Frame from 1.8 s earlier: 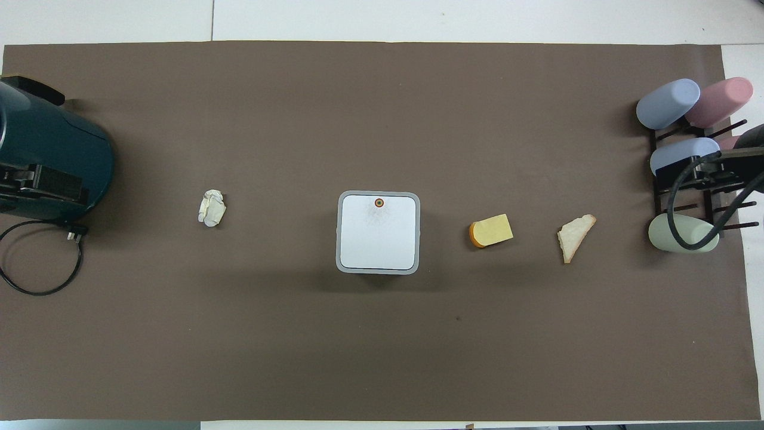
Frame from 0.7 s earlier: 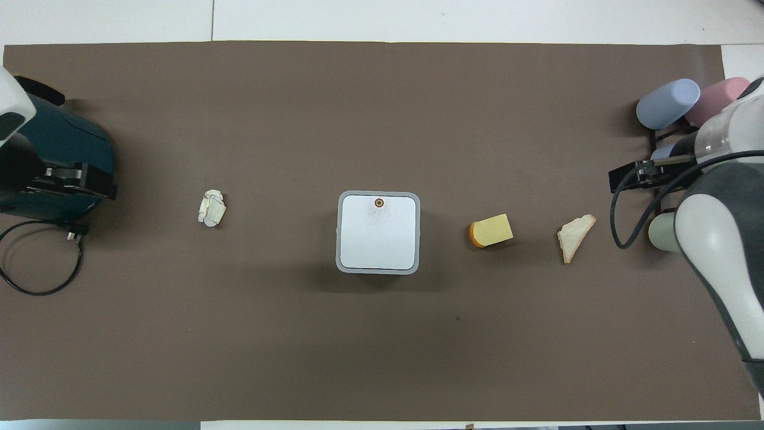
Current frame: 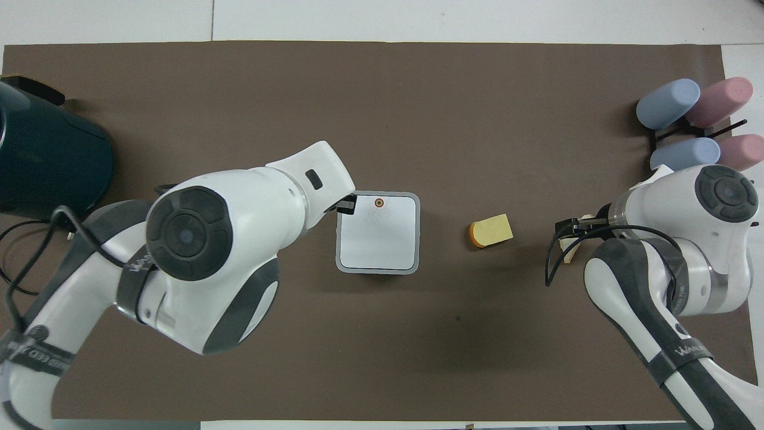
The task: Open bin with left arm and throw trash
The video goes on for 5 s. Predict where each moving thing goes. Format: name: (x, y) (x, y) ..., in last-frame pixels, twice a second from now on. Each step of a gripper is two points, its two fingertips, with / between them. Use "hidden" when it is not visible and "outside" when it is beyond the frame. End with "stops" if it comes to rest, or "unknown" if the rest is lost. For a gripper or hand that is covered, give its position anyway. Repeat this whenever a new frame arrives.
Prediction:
white bin lid: (378, 233) (378, 233) (378, 233) (378, 250) (377, 262) stops
crumpled white paper: hidden (211, 208) (211, 208) hidden (211, 208) (211, 208) (211, 208) (211, 208) (211, 208) (211, 208) (230, 200)
triangular bread slice: (575, 237) (575, 237) (575, 237) (576, 234) hidden (401, 223) (385, 237) stops
robot's left gripper: (326, 185)/(326, 185) (369, 188)/(369, 188) (379, 197)/(378, 197) (340, 225)/(340, 225) (229, 219)/(220, 218) (160, 199)/(103, 198) (110, 179)/(46, 179) (123, 170)/(63, 171) (188, 188)/(140, 187) (221, 202)/(182, 201) (218, 199)/(214, 199)
robot's right gripper: (606, 232)/(562, 232) (594, 240)/(553, 241) (587, 244)/(555, 244) (574, 245)/(563, 246) (537, 223)/(529, 223) (430, 217)/(422, 215) (375, 237)/(368, 235) (387, 247)/(352, 233) (417, 221)/(368, 203) (501, 183)/(454, 183) (534, 201)/(493, 209)

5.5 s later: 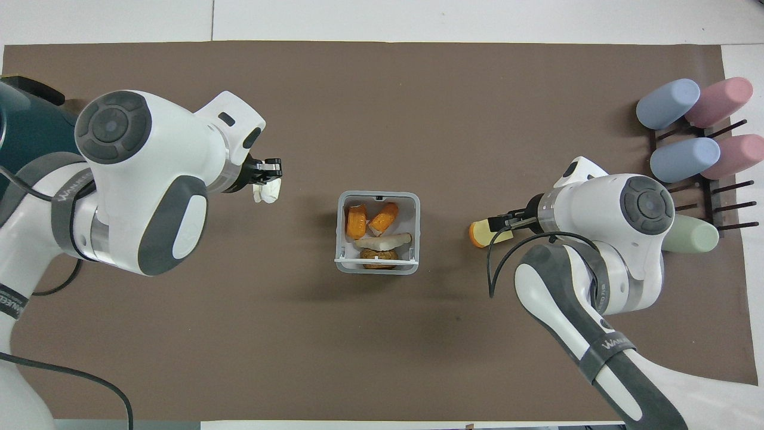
crumpled white paper: (267, 185) (347, 218) (370, 222) (366, 216) (366, 216) (366, 216) (366, 216) (367, 216) (370, 210) stops
yellow cheese wedge: (491, 231) (491, 231) (494, 231) (492, 231) (491, 216) (480, 202) (390, 214) (385, 222) (400, 227) stops
robot's left gripper: (258, 175)/(257, 176) (354, 216)/(353, 216) (379, 216)/(356, 217) (313, 195)/(261, 203) (183, 179)/(128, 182) (97, 180)/(37, 179) (73, 182)/(9, 180) (71, 183)/(7, 181) (73, 190)/(9, 187) stops
robot's right gripper: (532, 212)/(493, 221) (529, 223)/(497, 229) (521, 228)/(501, 232) (504, 232)/(501, 232) (500, 228)/(499, 228) (505, 200)/(504, 200) (412, 218)/(410, 217) (403, 226)/(397, 225) (446, 217)/(398, 208) (595, 192)/(531, 191) (655, 216)/(589, 220)

